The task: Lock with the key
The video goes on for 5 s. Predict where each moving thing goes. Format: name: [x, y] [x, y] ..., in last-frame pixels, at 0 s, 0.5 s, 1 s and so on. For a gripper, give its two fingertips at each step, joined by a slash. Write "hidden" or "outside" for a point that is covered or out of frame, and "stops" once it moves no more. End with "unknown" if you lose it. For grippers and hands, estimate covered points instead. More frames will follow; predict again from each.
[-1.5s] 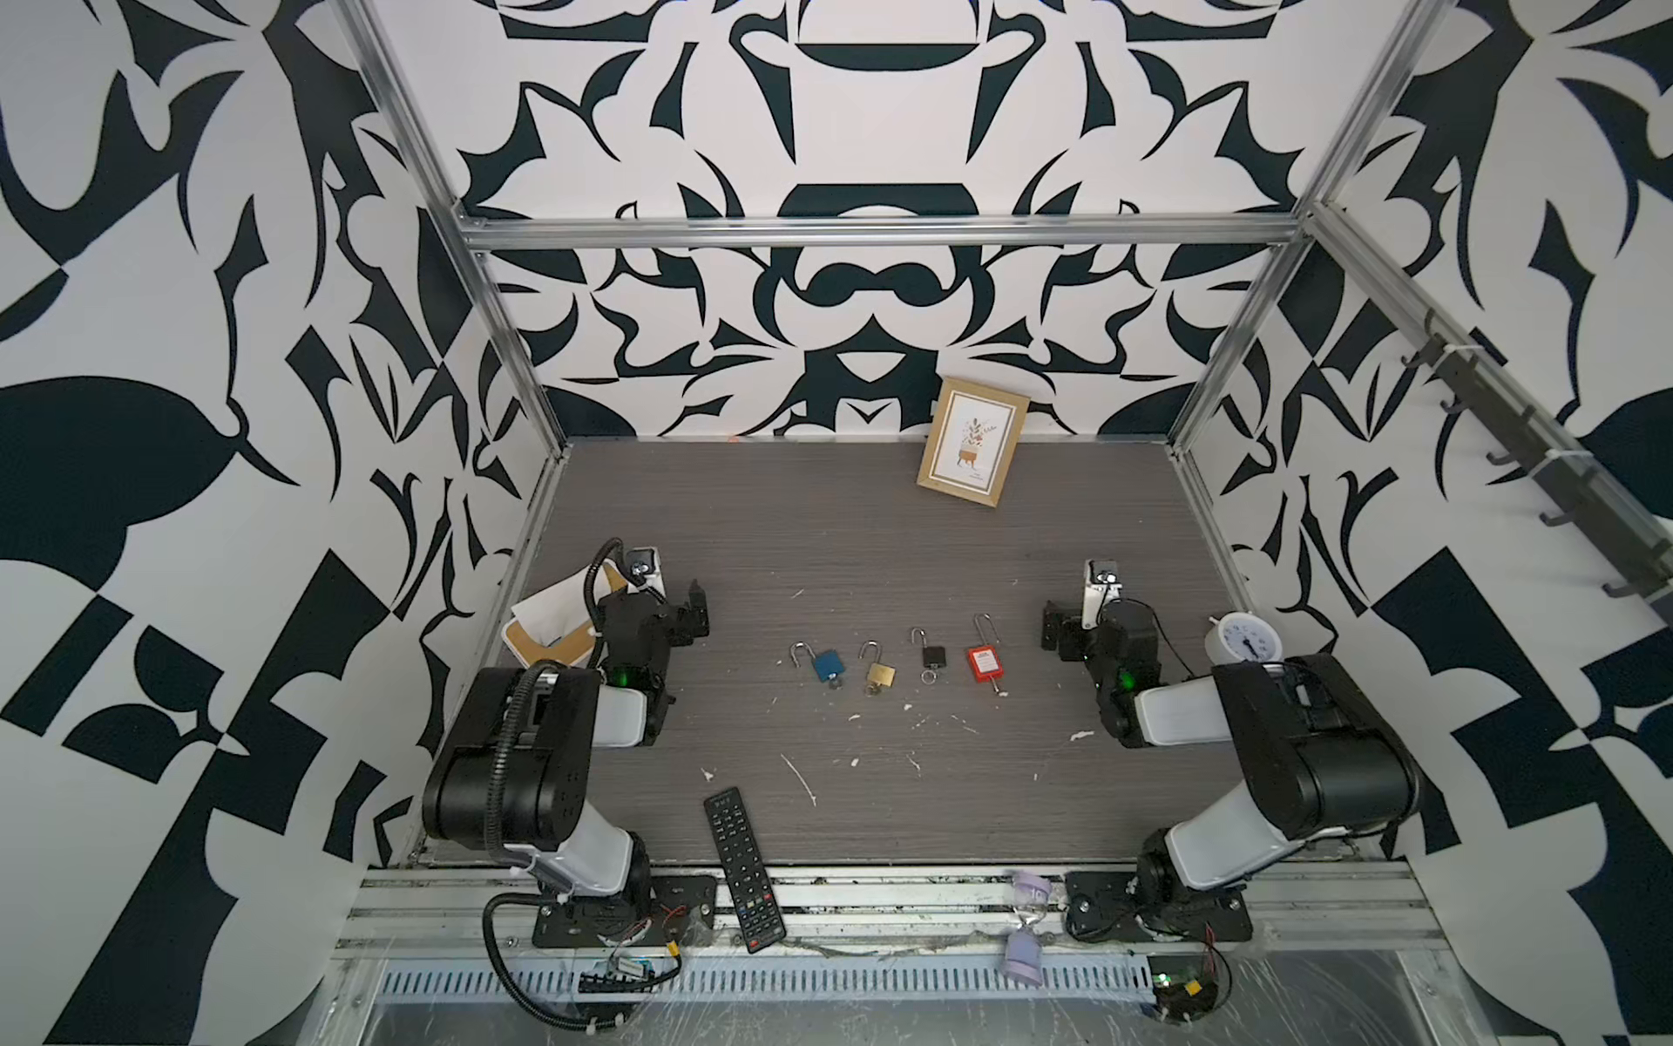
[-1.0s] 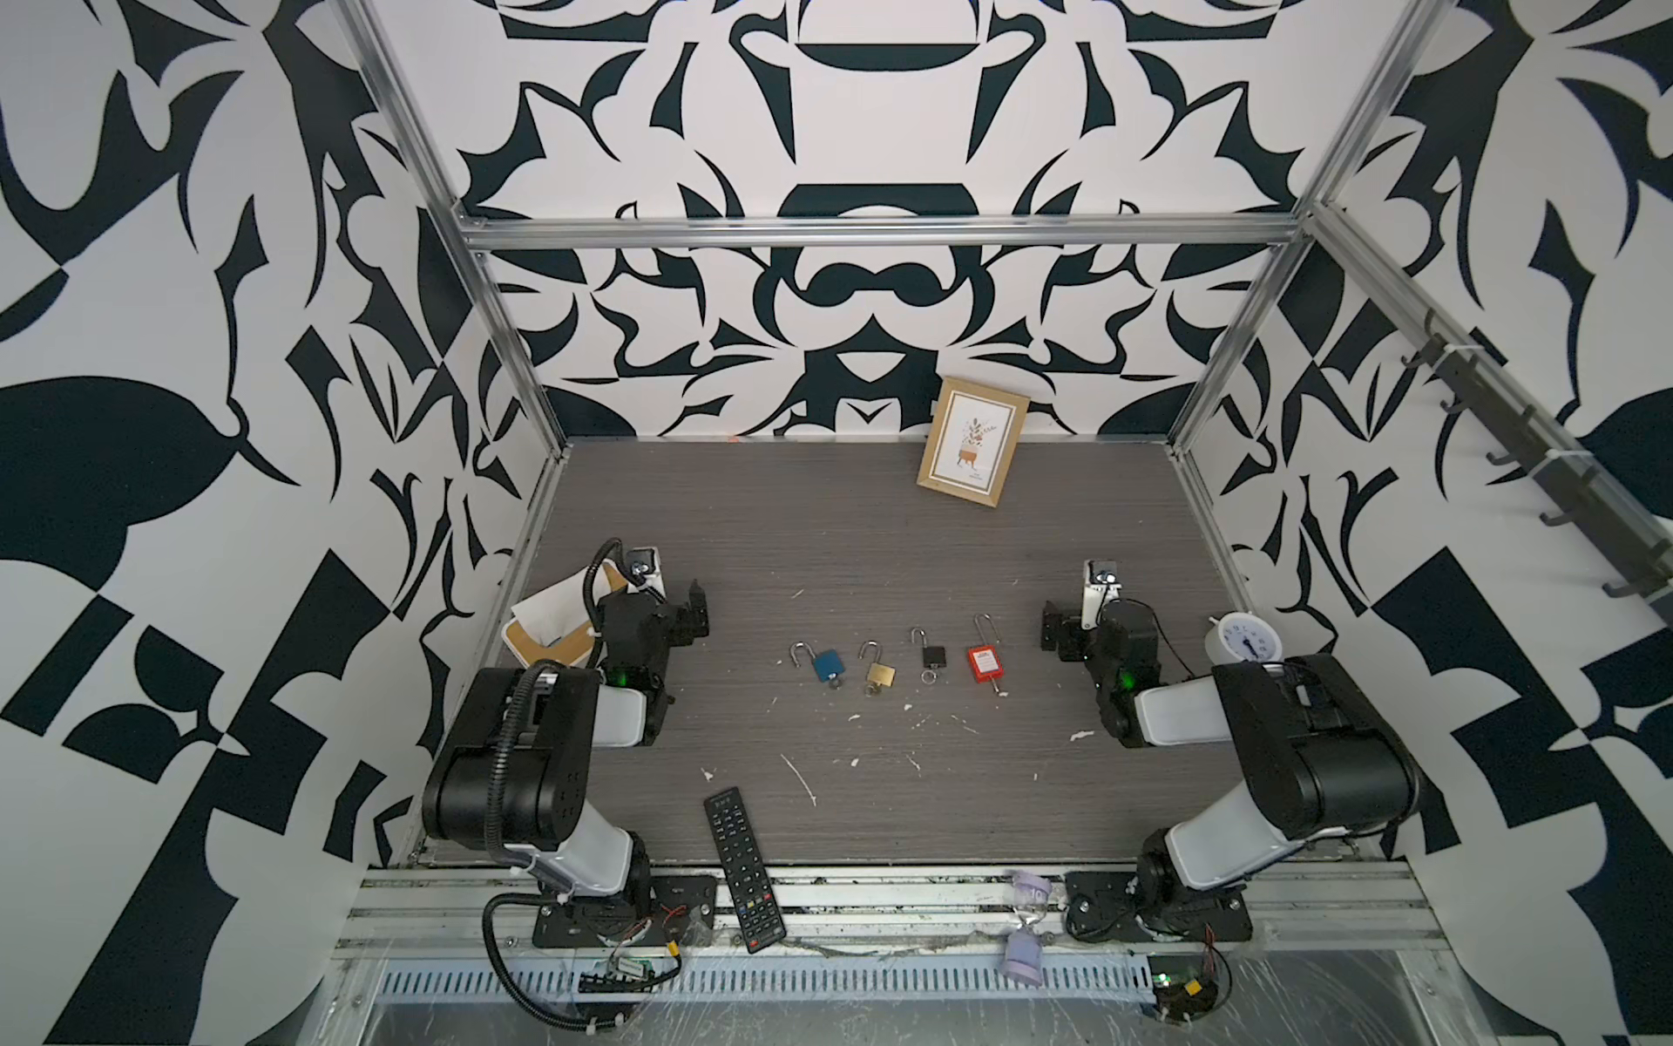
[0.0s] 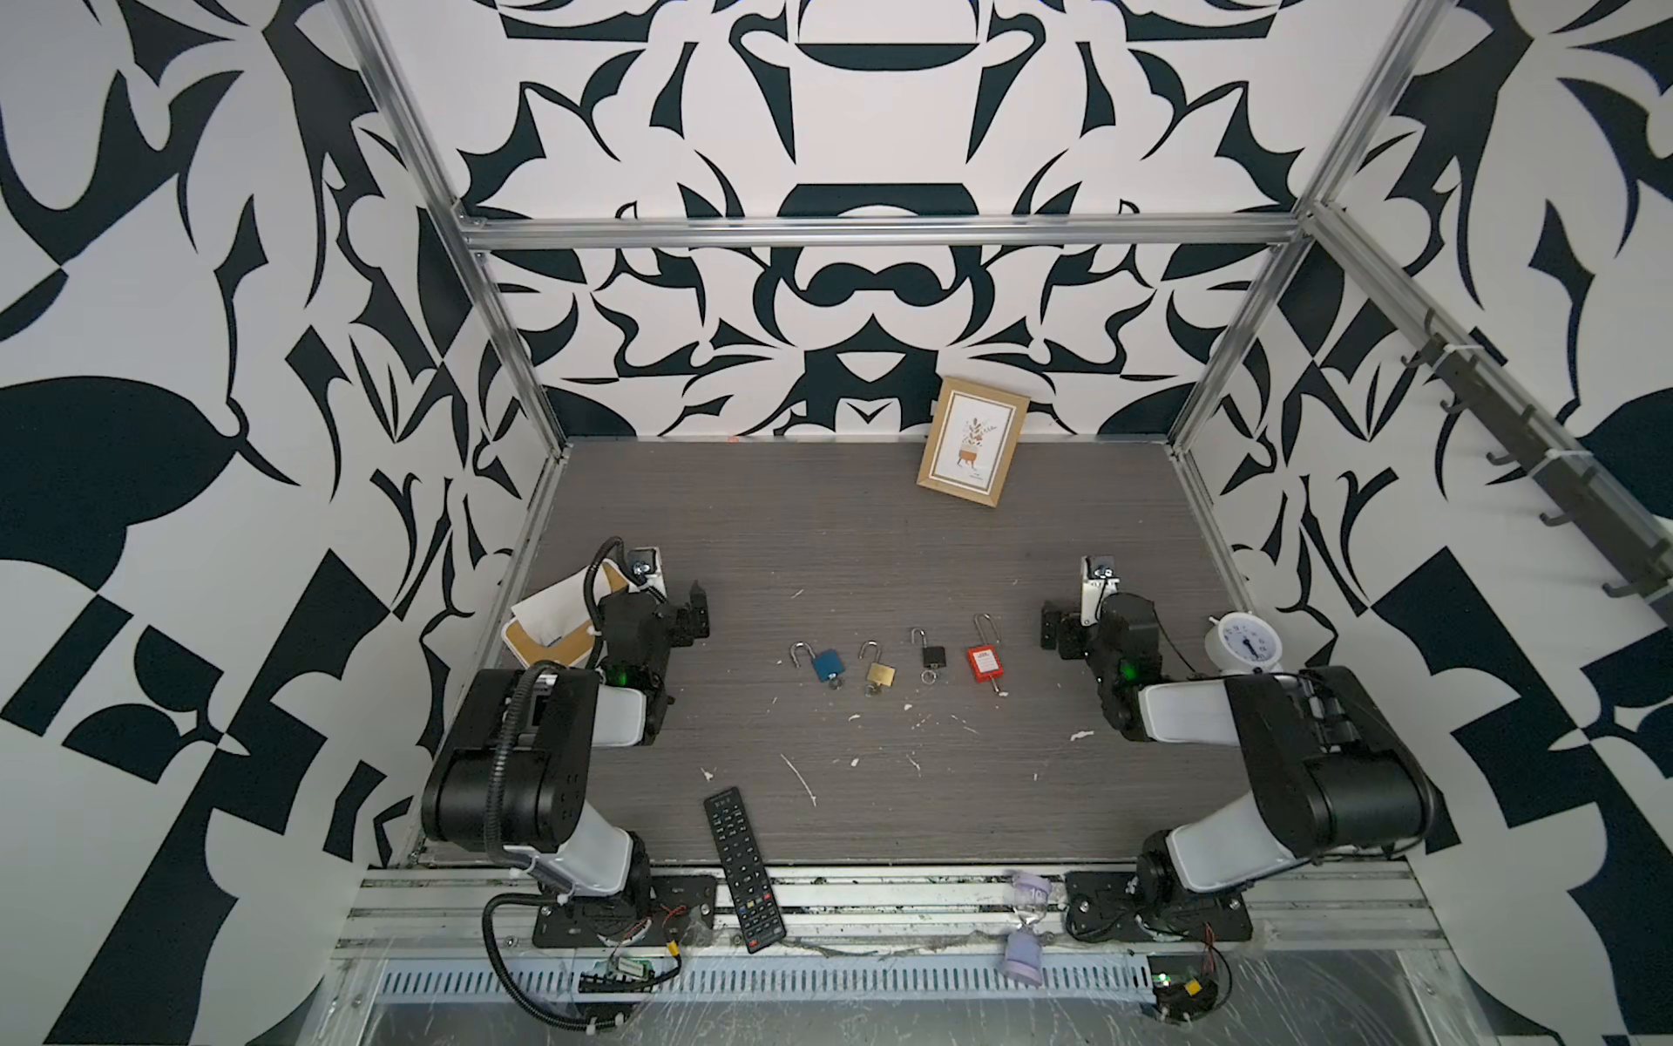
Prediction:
red padlock: [983, 656] [983, 656] [983, 656] [983, 656] [983, 656] hidden hidden hidden [920, 600] [896, 633] [881, 649]
robot's left gripper: [630, 588]/[695, 584] [636, 556]/[698, 535] [715, 583]/[769, 571] [731, 588]/[782, 576] [750, 595]/[800, 585] [753, 597]/[803, 588] [752, 600]/[802, 590] [760, 610]/[804, 601] [831, 632]/[862, 630] [856, 634]/[882, 635] [865, 640]/[886, 639]
robot's right gripper: [1047, 604]/[1112, 601] [1043, 538]/[1112, 548] [986, 643]/[1036, 648] [982, 648]/[1020, 650] [964, 649]/[1004, 648] [969, 663]/[999, 662] [972, 665]/[999, 664] [971, 662]/[995, 658] [916, 612]/[932, 598] [890, 650]/[902, 632] [876, 662]/[888, 642]

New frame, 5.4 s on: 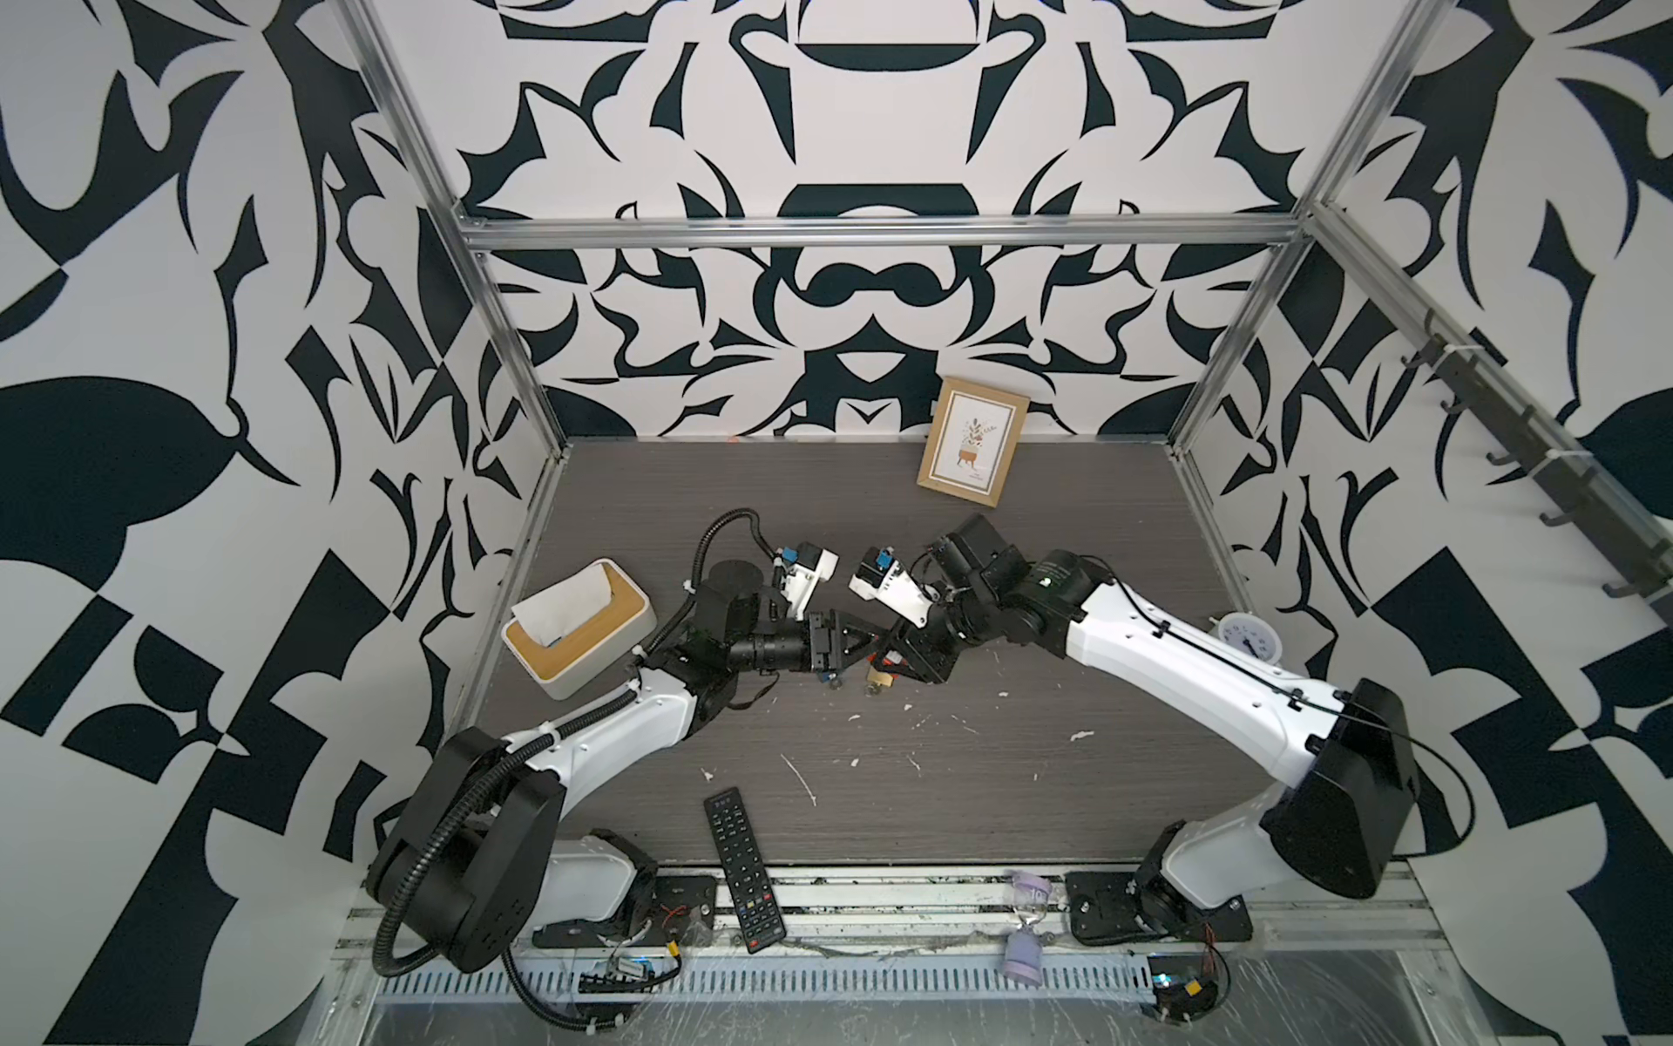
red padlock: [881, 649] [881, 646] [881, 643] [877, 632] [876, 610] [876, 592] [876, 590] [879, 586] [883, 582] [886, 578] [918, 566]
robot's left gripper: [873, 642]/[891, 640] [885, 642]/[895, 640] [890, 640]/[897, 637] [882, 625]/[889, 623] [875, 610]/[879, 603] [870, 585]/[872, 577] [873, 586]/[875, 578] [875, 584]/[876, 576] [883, 576]/[884, 569] [888, 571]/[889, 563] [845, 591]/[856, 558]
robot's right gripper: [876, 661]/[888, 641] [877, 659]/[890, 638] [882, 653]/[895, 630] [873, 641]/[899, 605] [925, 533]/[966, 533] [913, 547]/[930, 565] [896, 559]/[907, 575] [895, 564]/[905, 579] [889, 574]/[897, 586] [891, 569]/[893, 573] [917, 566]/[919, 573]

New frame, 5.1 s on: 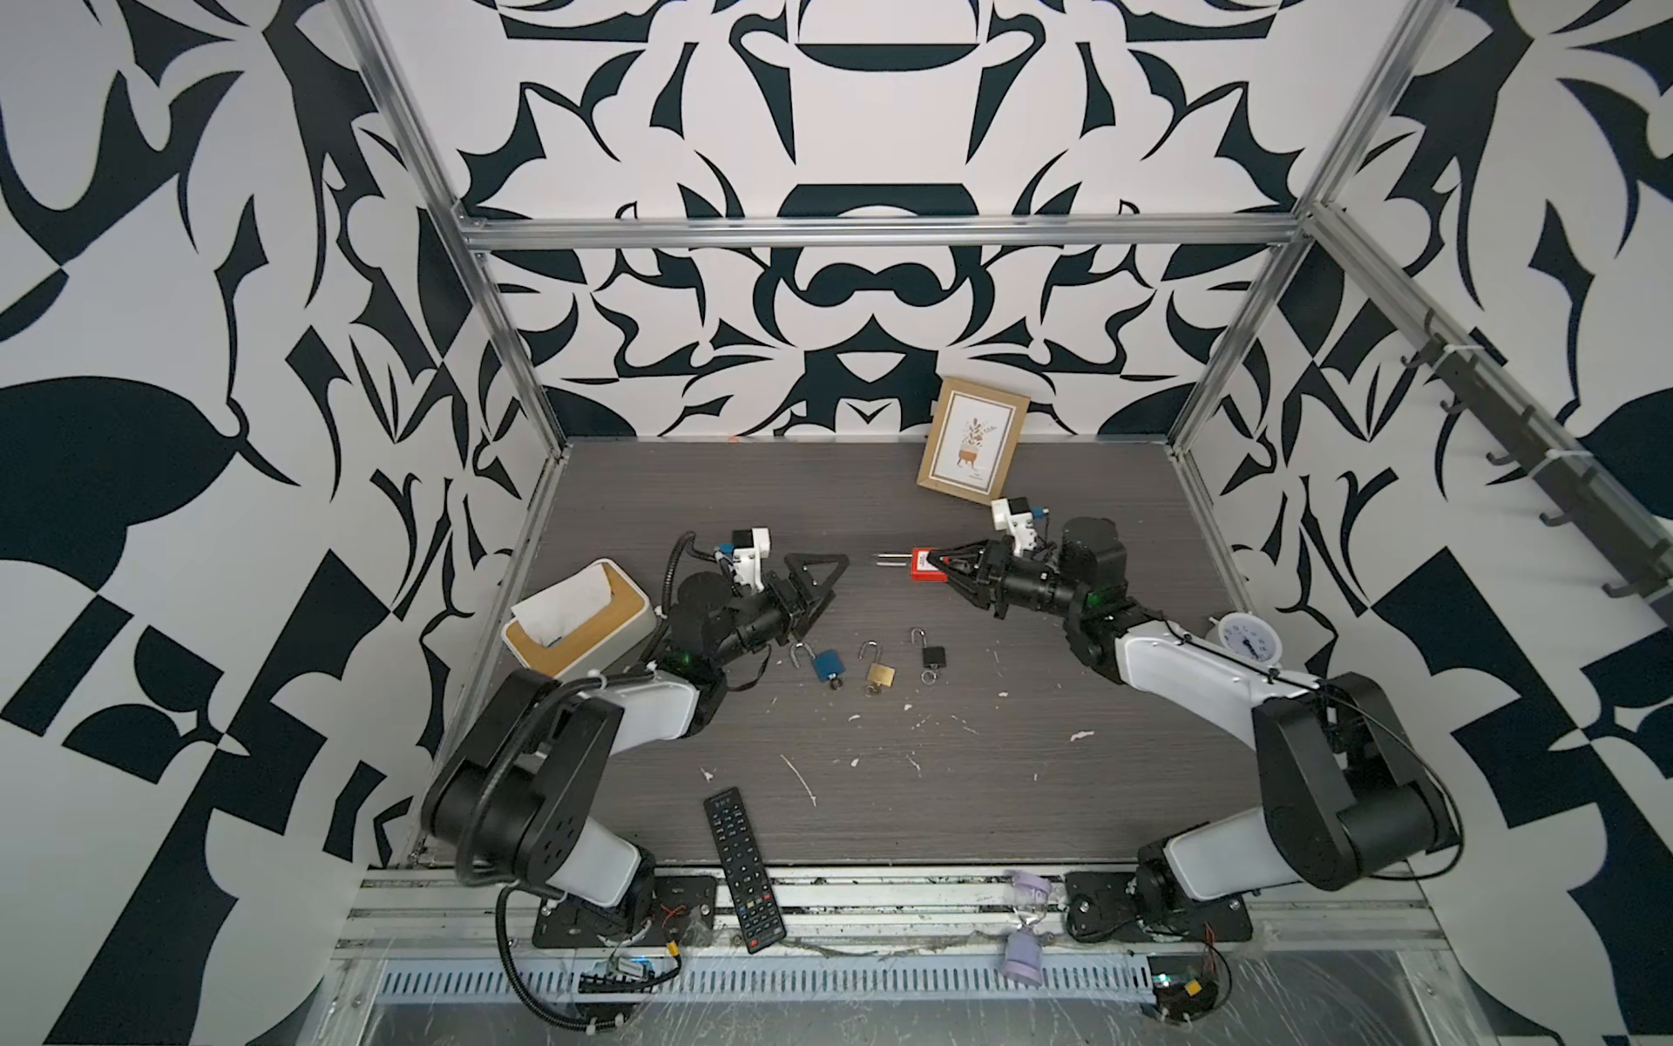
red padlock: [923, 565] [931, 559] [931, 575] [935, 593] stops
robot's left gripper: [836, 592]/[850, 561] [815, 584]/[852, 595] [862, 615]/[887, 637] [867, 592]/[893, 613] [880, 598]/[901, 613] [891, 600]/[904, 611] [894, 604]/[903, 610] [898, 609]/[901, 611] stops
robot's right gripper: [928, 558]/[930, 565] [939, 551]/[938, 560] [939, 567]/[938, 576] stops

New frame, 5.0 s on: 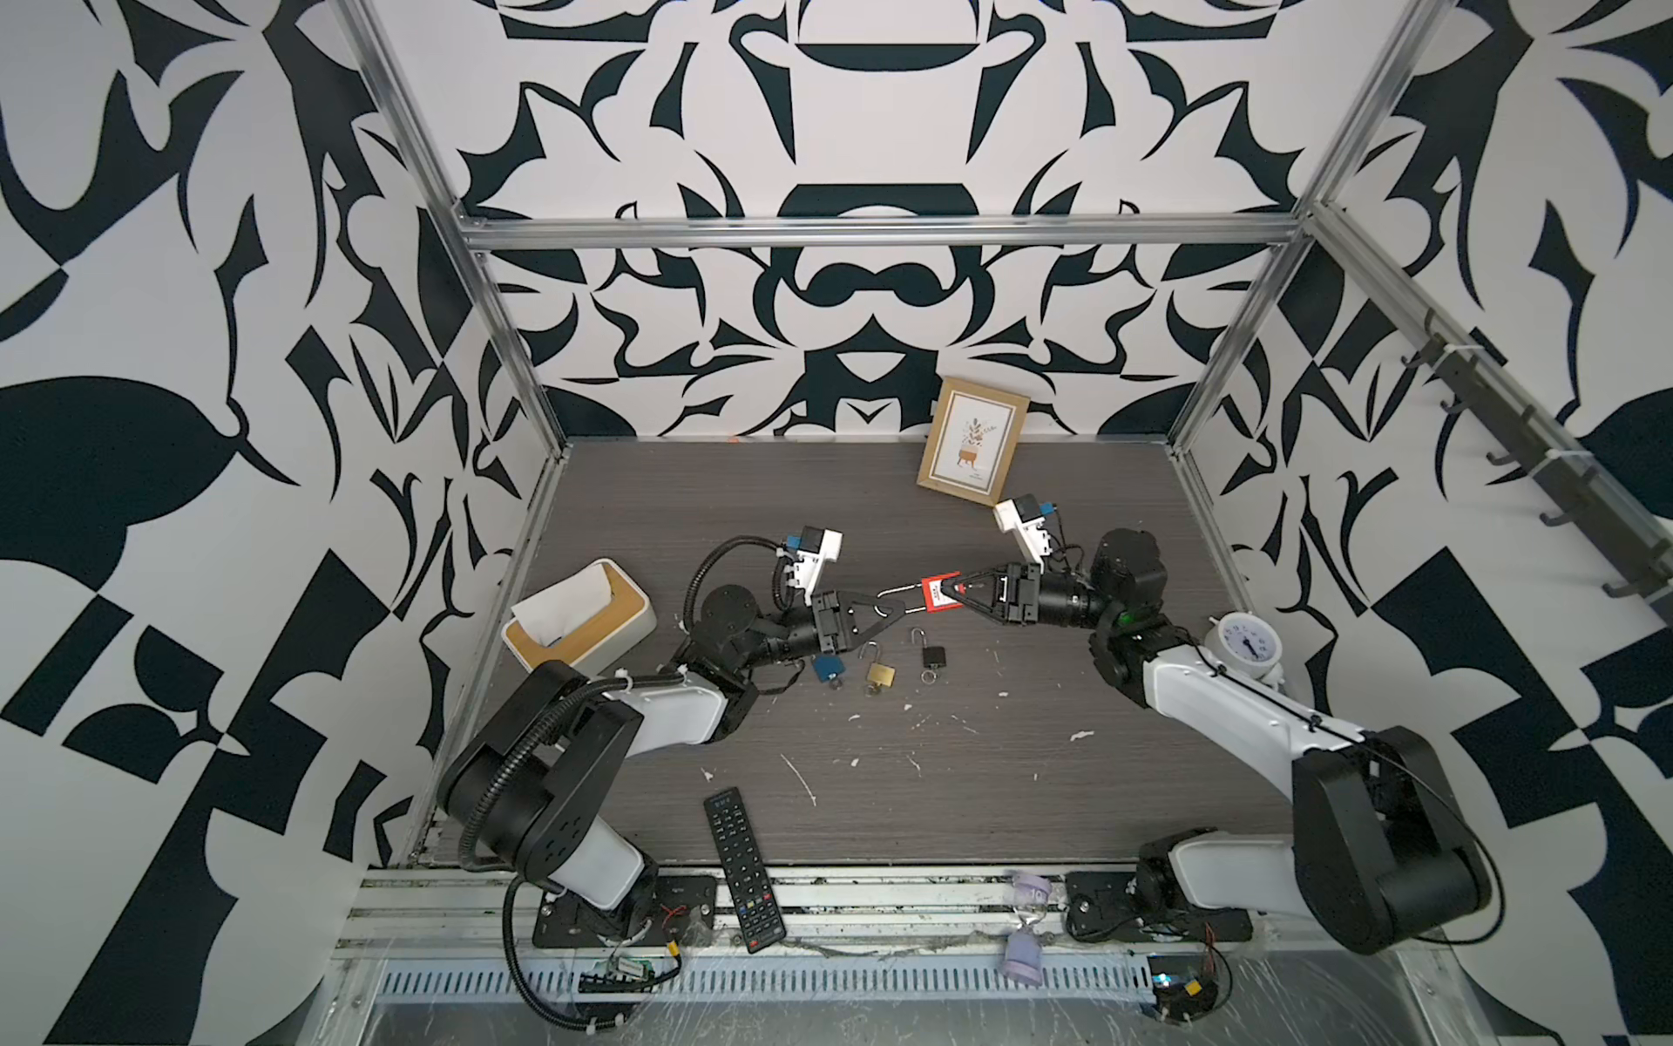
robot's left gripper: [906, 610]/[906, 610] [908, 608]/[908, 608] [908, 603]/[908, 603] [905, 599]/[905, 599] [905, 601]/[906, 601] [905, 602]/[906, 602] [911, 598]/[911, 597] [912, 600]/[916, 595] [894, 602]/[904, 599] [891, 590]/[902, 588] [858, 589]/[881, 587]

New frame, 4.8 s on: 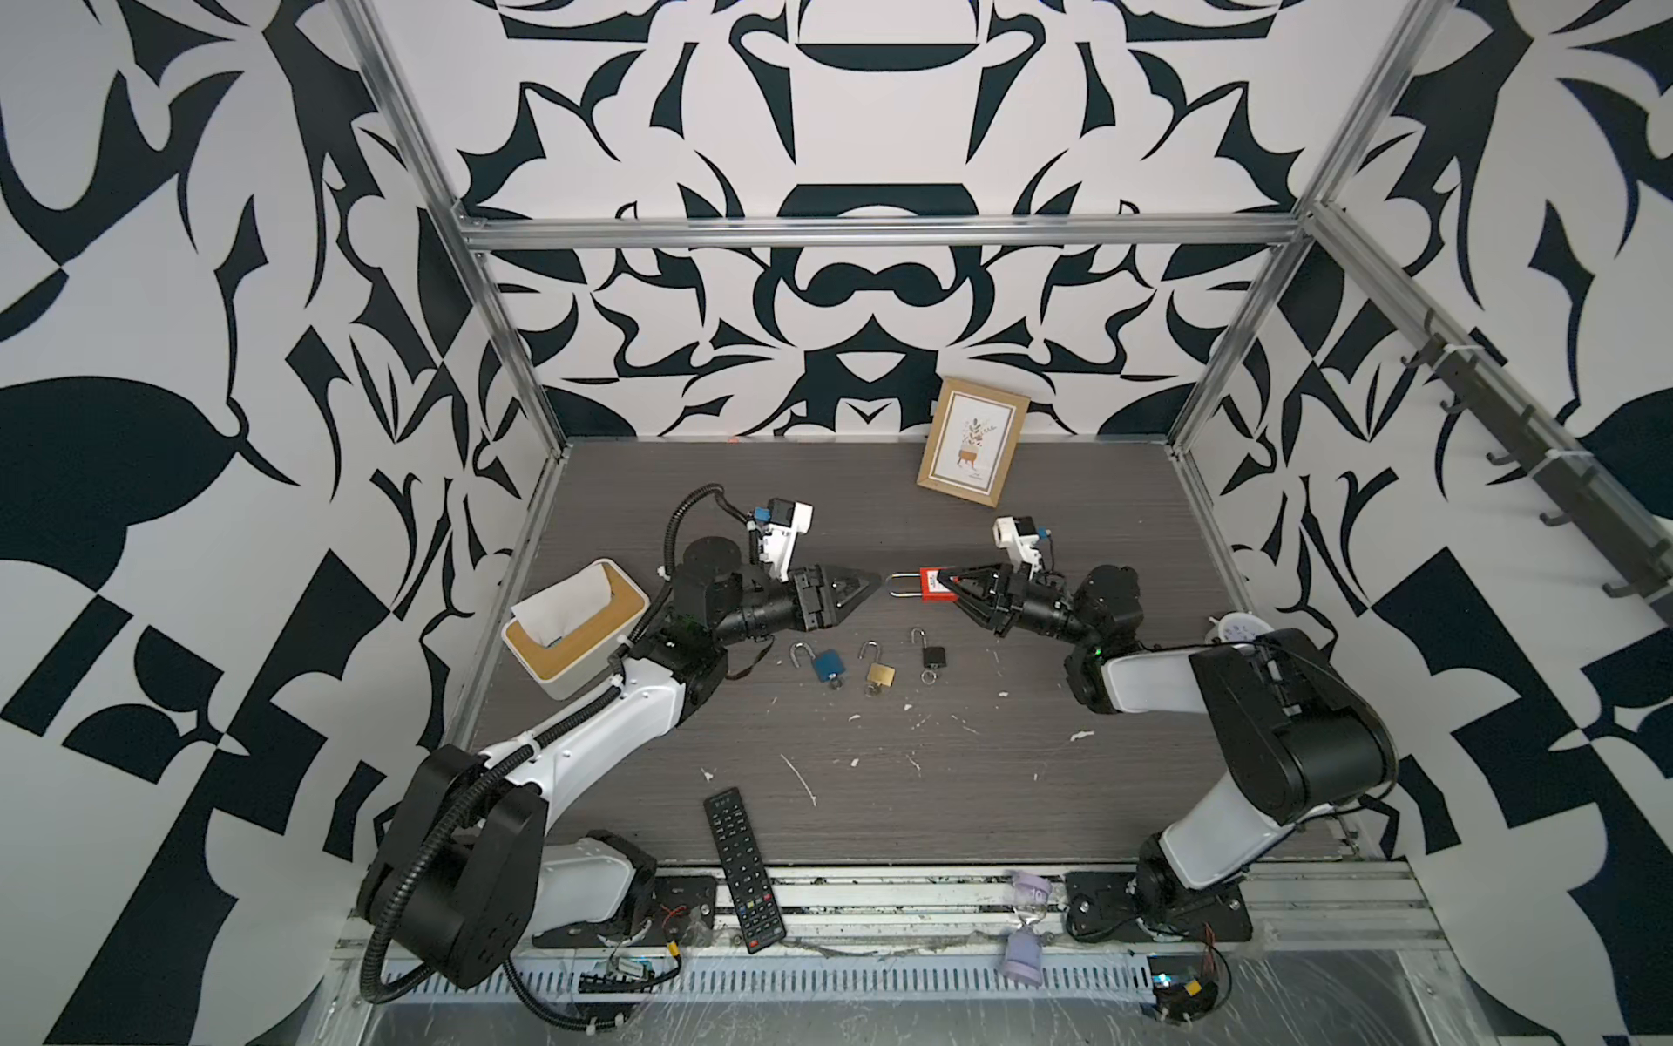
robot's left gripper: [860, 582]/[881, 581] [880, 591]/[904, 590] [896, 593]/[917, 592] [909, 590]/[924, 589] stops

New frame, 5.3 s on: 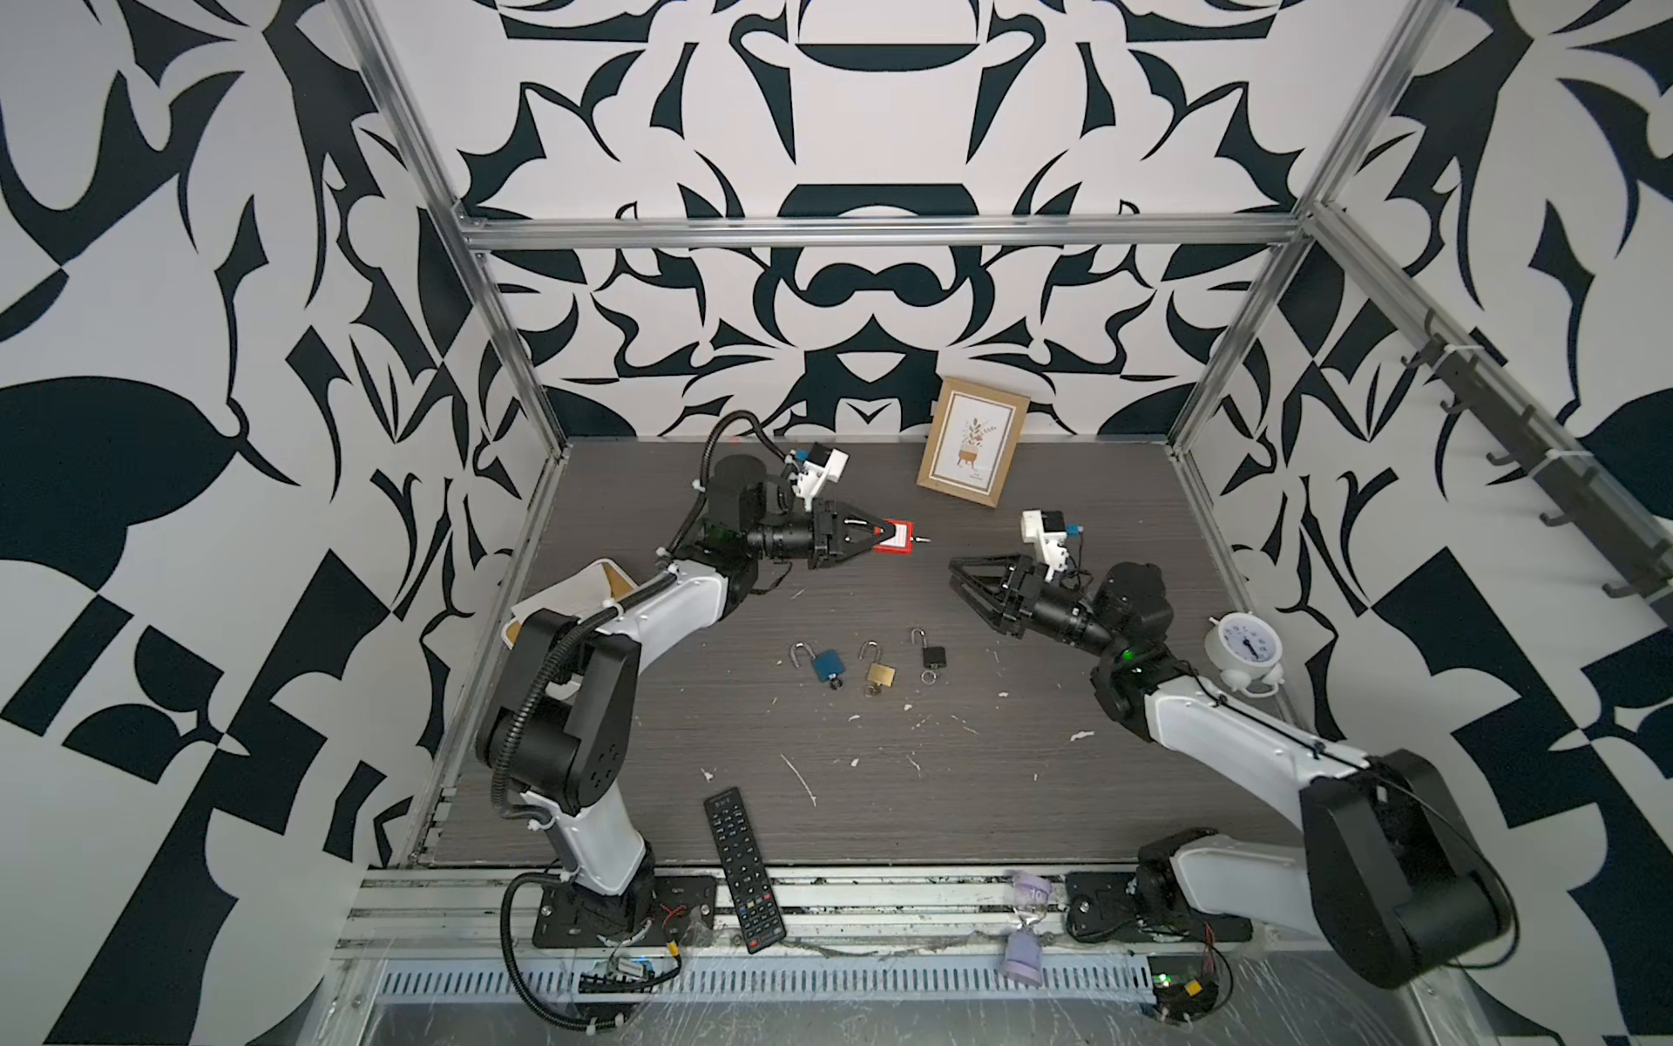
red padlock: [889, 536] [891, 539] [896, 535] [894, 539] [892, 543] [892, 547] [894, 551] [906, 560] stops
small silver key: [923, 541] [928, 552] [930, 548] [928, 552] [926, 555] [926, 558] [928, 561] [941, 569] stops
robot's left gripper: [894, 539]/[898, 535] [897, 541]/[898, 537] [900, 537]/[900, 533] [900, 541]/[900, 536] [899, 546]/[900, 541] [898, 549]/[899, 545] [900, 552]/[901, 547] [914, 561]/[917, 556] stops
robot's right gripper: [952, 563]/[952, 579] [994, 578]/[985, 605] [979, 562]/[968, 585] [947, 553]/[939, 573] [939, 543]/[931, 560] [933, 550]/[928, 561] [927, 557]/[925, 563] [936, 558]/[935, 561] [950, 569]/[949, 576] stops

